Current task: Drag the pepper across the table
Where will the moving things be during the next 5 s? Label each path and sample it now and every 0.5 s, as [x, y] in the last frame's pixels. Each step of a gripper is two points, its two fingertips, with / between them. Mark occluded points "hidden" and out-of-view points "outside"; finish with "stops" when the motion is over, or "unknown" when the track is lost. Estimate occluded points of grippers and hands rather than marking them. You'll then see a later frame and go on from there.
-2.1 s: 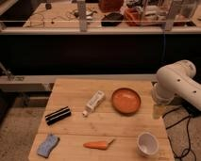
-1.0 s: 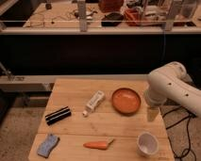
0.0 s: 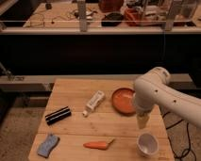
robot's right gripper: [141, 126]/[130, 102] [133, 130]/[120, 107] [128, 132]/[113, 110] [124, 135]/[108, 114] [121, 138]/[104, 117] [117, 142]/[100, 121] [115, 143]/[97, 123] [116, 143]/[98, 124] [117, 143]/[98, 125] [117, 144]/[98, 127] [116, 144]/[98, 127]

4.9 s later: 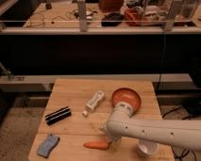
orange carrot-shaped toy pepper: [98, 145] [98, 145] [98, 145] [98, 145] [98, 145] [98, 145] [98, 145] [98, 145] [97, 144] [98, 142] [99, 139]
robot's right gripper: [116, 144]/[98, 127] [115, 144]/[97, 128] [115, 145]/[97, 128] [114, 145]/[97, 128] [114, 144]/[96, 128] [113, 144]/[96, 127] [113, 144]/[97, 127] [113, 143]/[97, 126] [111, 141]/[99, 128] [108, 136]/[103, 131] [108, 130]/[107, 129]

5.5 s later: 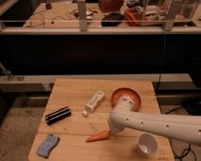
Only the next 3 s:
orange carrot-shaped toy pepper: [100, 136] [105, 135] [110, 132] [110, 132] [110, 132] stops
robot's right gripper: [111, 129]/[110, 127] [117, 129]/[116, 128] [122, 127]/[121, 126] [122, 127]/[121, 125] [121, 126]/[121, 125] stops

